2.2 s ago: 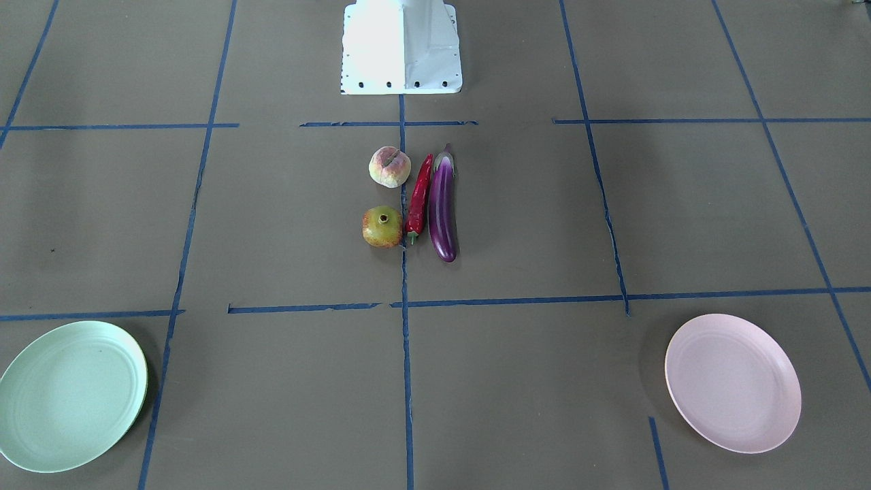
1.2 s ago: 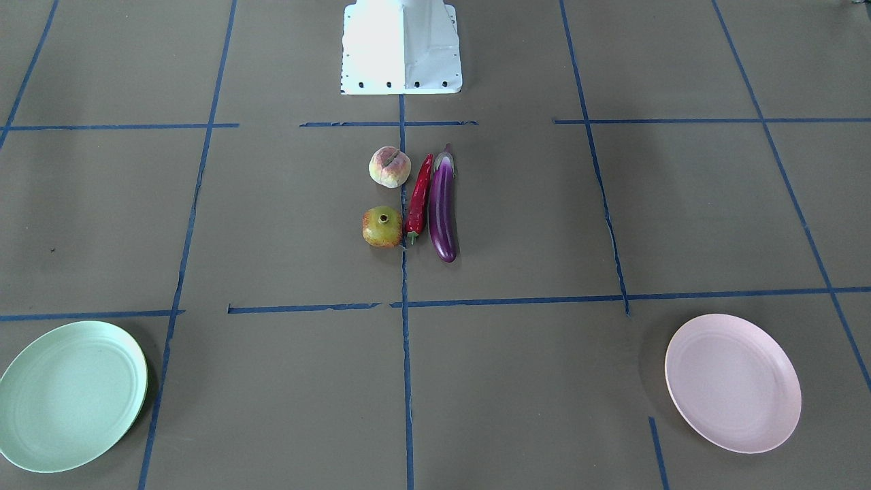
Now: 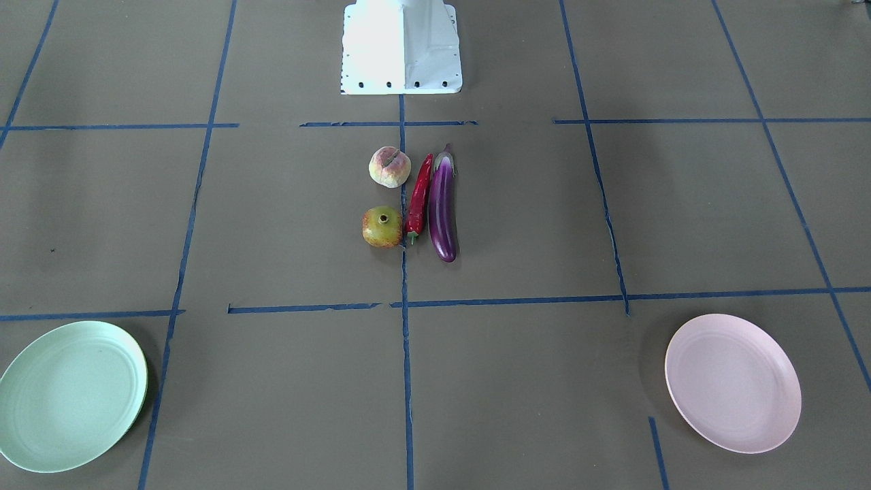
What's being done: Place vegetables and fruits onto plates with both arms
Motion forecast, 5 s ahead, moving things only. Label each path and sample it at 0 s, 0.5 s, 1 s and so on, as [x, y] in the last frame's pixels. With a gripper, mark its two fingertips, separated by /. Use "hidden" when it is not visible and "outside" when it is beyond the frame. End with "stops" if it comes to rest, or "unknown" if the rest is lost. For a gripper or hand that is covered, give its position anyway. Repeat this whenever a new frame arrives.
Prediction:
yellow-red pomegranate: [382, 227] [382, 227] [382, 227] [382, 227] [382, 227] [382, 227] [367, 224] [353, 221] [315, 234] [210, 292] [105, 350]
robot's left gripper: outside outside outside outside outside outside/[870, 154] stops
robot's right gripper: outside outside [131, 164]/[74, 173] [324, 166]/[271, 167] [398, 187]/[347, 185] [400, 208]/[350, 207] [411, 227]/[363, 227] [410, 234]/[368, 234] [345, 231]/[301, 232] [204, 302]/[150, 305] [113, 370]/[56, 373]

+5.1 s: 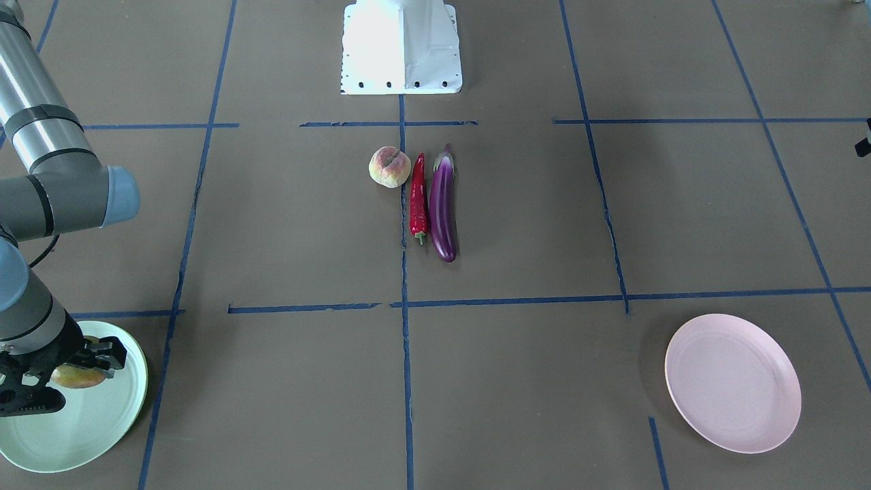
yellow-red pomegranate: [80, 363] [94, 363] [107, 362] stops
purple eggplant: [442, 206] [442, 206] [442, 206] [442, 206] [442, 206] [443, 206] [445, 210] [446, 213] [480, 236] [611, 318] [709, 375]
robot's left gripper: outside/[866, 152] outside/[859, 152] [828, 180]/[779, 170] [626, 196]/[579, 185] [504, 187]/[459, 178] [471, 191]/[431, 183] [461, 193]/[430, 189] [452, 196]/[435, 194] [497, 233]/[481, 233] [621, 301]/[604, 304] [731, 368]/[714, 372]
robot's right gripper: [108, 373]/[51, 377] [113, 368]/[46, 373] [127, 323]/[63, 332] [152, 269]/[93, 281] [214, 226]/[160, 238] [263, 189]/[212, 200] [287, 173]/[239, 185] [320, 153]/[274, 167] [379, 140]/[334, 149] [400, 149]/[357, 148] [408, 156]/[366, 149]

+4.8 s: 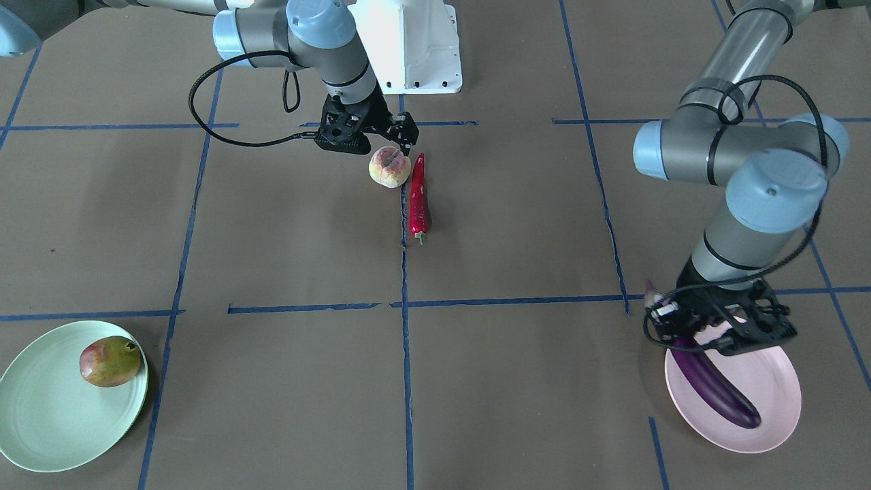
pale pink peach: [389, 166] [389, 167] [389, 168] [389, 169] [316, 226] [240, 285] [123, 346] [3, 404] [16, 418] [30, 431] [34, 436]
red chili pepper: [418, 200] [418, 200] [418, 200] [418, 200] [418, 200] [418, 200] [418, 200] [422, 203] [470, 233] [518, 263] [582, 302]
purple eggplant: [705, 372] [718, 382] [731, 393] [744, 404] stops
robot's left gripper: [707, 354]/[689, 357] [779, 381]/[759, 383] [816, 378]/[758, 386] [738, 366]/[686, 376] [577, 287]/[531, 290] [481, 236]/[435, 234] [445, 216]/[400, 213] [438, 210]/[398, 206] [422, 214]/[409, 213] [474, 246]/[459, 246] [645, 315]/[628, 318]
robot's right gripper: [407, 154]/[365, 148] [414, 164]/[373, 154] [410, 172]/[369, 159] [408, 179]/[372, 167] [374, 206]/[334, 196] [243, 310]/[193, 300] [87, 378]/[25, 373] [20, 409]/outside [32, 401]/outside [44, 397]/outside [76, 371]/[7, 375]

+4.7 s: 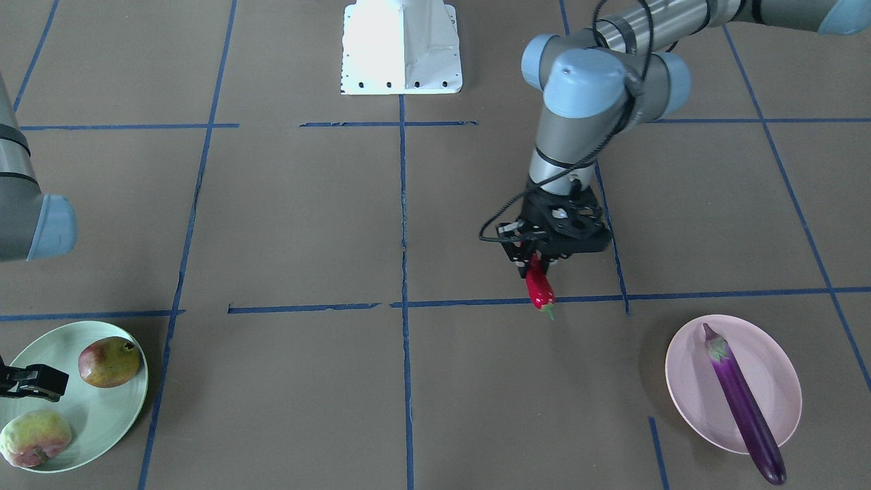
red chili pepper: [538, 275] [612, 321] [687, 367] [703, 376] stops
robot's left gripper: [537, 273]/[521, 274] [707, 338]/[691, 342] [741, 377]/[724, 382] [752, 374]/[701, 388] [797, 329]/[743, 329] outside outside outside outside outside outside
robot's right gripper: [51, 397]/outside [101, 336]/[37, 339] [151, 263]/[93, 265] [156, 236]/[99, 237] [105, 182]/[44, 182] outside outside outside outside stops

